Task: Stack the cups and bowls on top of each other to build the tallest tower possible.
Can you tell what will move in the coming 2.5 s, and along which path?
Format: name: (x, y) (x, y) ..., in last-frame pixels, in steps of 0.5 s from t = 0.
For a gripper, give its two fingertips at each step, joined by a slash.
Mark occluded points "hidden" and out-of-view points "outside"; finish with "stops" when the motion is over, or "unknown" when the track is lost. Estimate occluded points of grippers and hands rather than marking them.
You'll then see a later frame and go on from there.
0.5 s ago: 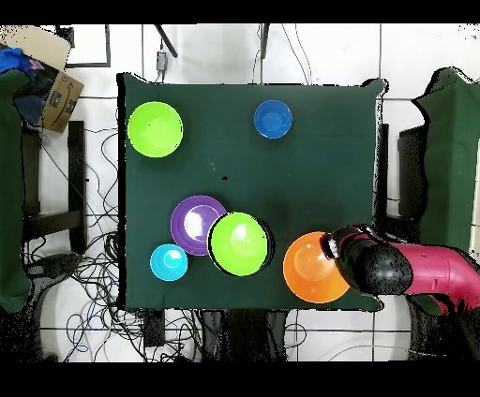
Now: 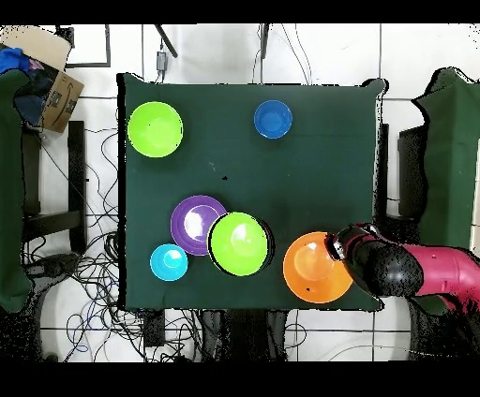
gripper: (332, 233)/(347, 226) (335, 233)/(349, 225) (332, 234)/(346, 226) (326, 235)/(339, 227) (320, 237)/(332, 229) (317, 240)/(329, 231)

